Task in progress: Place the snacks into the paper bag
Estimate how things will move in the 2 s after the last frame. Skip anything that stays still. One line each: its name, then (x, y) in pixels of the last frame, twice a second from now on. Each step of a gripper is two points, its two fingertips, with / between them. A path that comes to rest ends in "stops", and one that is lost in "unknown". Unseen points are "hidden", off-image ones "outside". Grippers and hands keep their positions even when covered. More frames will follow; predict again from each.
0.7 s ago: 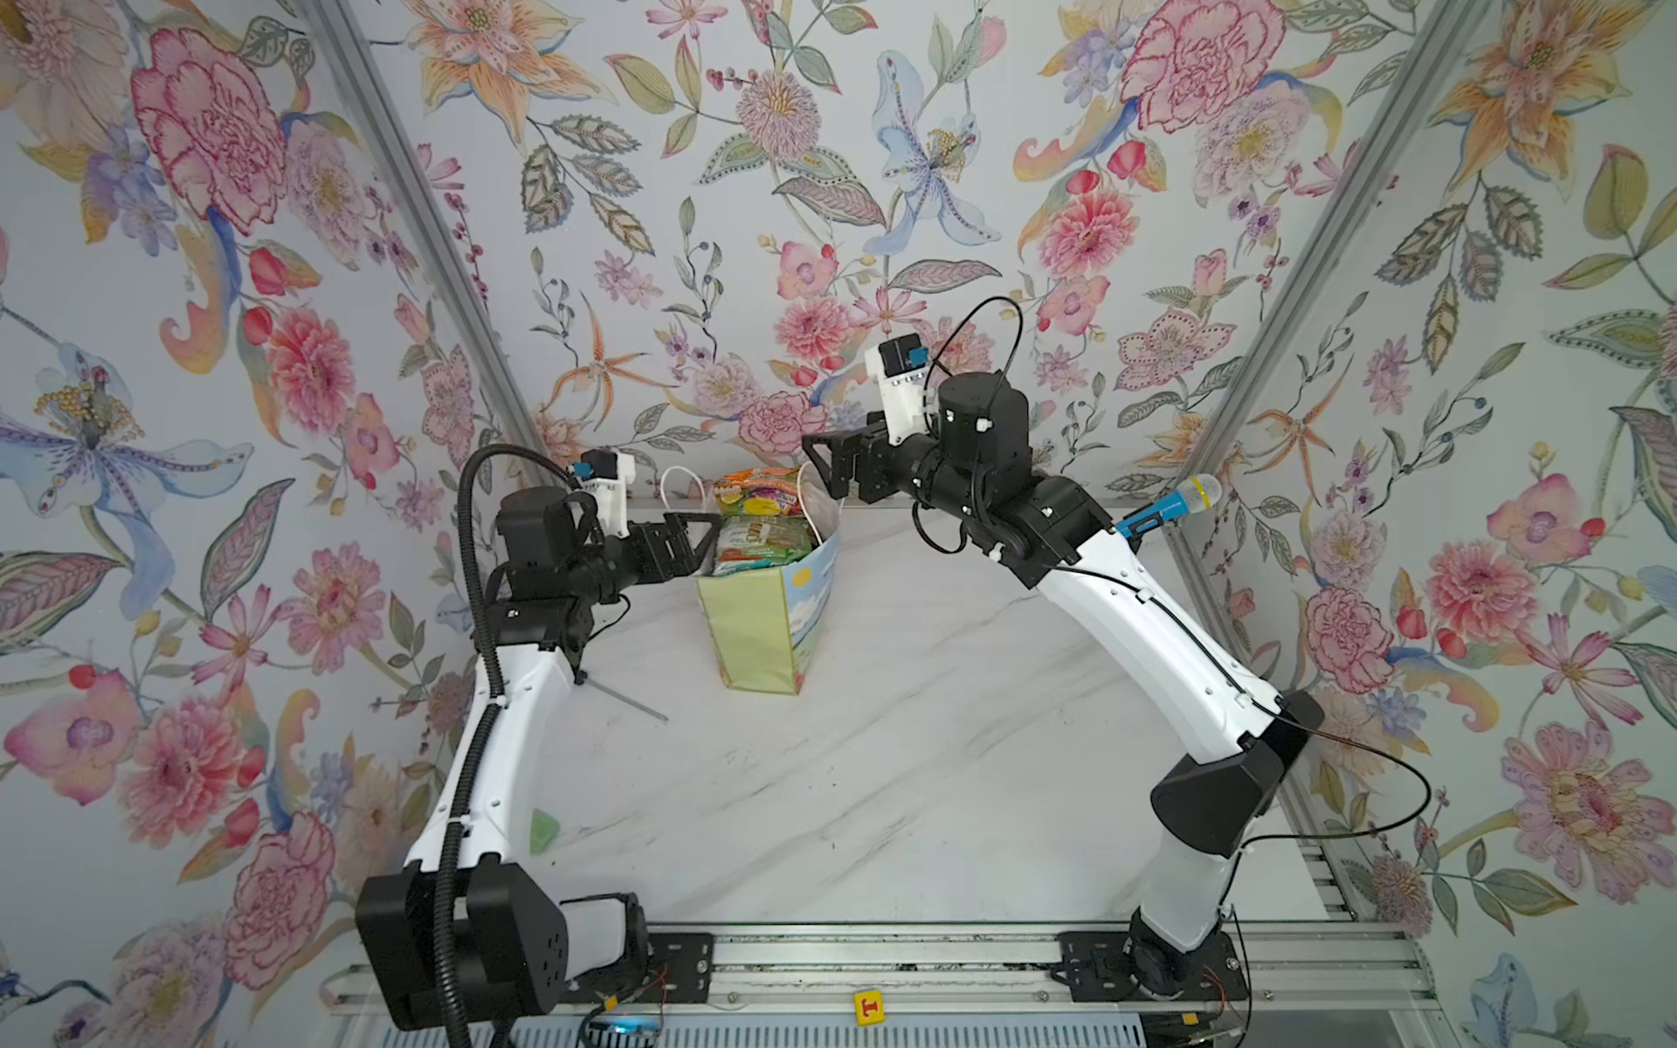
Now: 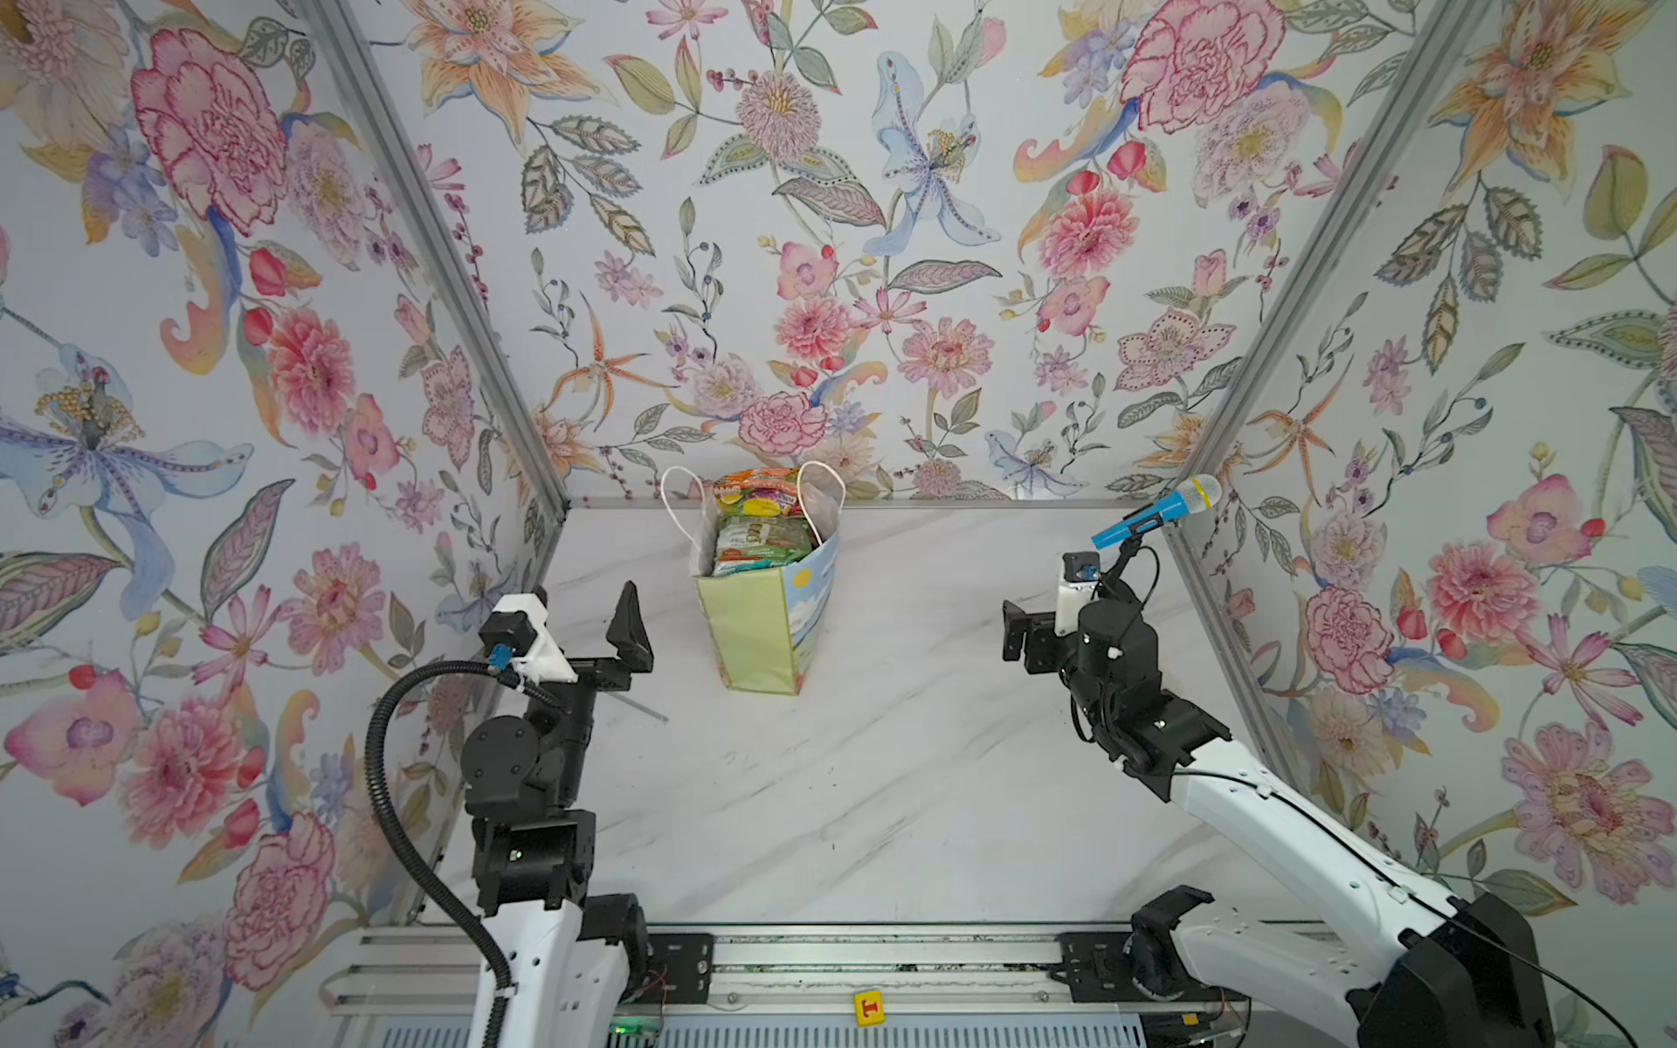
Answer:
robot's left gripper: (557, 590)/(632, 584) (532, 658)/(596, 622) (562, 676)/(627, 649) (587, 662)/(654, 644) unknown
robot's right gripper: (1007, 606)/(1078, 600) (1087, 659)/(1158, 668) (1076, 650)/(1143, 654) (1074, 642)/(1141, 645) unknown

